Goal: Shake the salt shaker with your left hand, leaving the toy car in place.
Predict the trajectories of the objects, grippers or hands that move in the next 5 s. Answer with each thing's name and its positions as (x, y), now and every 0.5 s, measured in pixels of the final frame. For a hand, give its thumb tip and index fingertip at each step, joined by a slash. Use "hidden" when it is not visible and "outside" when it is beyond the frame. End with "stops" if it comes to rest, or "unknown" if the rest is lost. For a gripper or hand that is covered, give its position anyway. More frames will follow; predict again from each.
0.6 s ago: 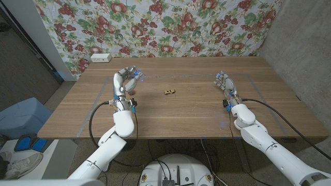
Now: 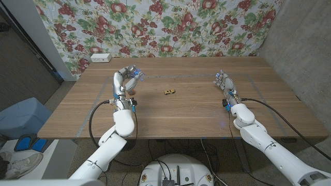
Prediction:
clear salt shaker: (139, 74) (138, 75) (138, 77) (138, 79) (140, 82) (141, 85) (142, 87) (143, 89) (143, 91) stops
left robot hand: (142, 73)/(135, 67) (142, 75)/(136, 69) (142, 77)/(137, 71) (142, 79)/(138, 73) (143, 81)/(139, 76) (143, 83)/(140, 78) (144, 86)/(141, 80) (145, 88)/(142, 82) (146, 90)/(143, 84) stops

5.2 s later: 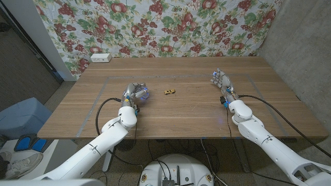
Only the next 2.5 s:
left robot hand: (146, 91)/(144, 85) (145, 90)/(143, 84) (145, 90)/(140, 82) (146, 88)/(137, 79) (147, 83)/(136, 74) (145, 79)/(134, 71)

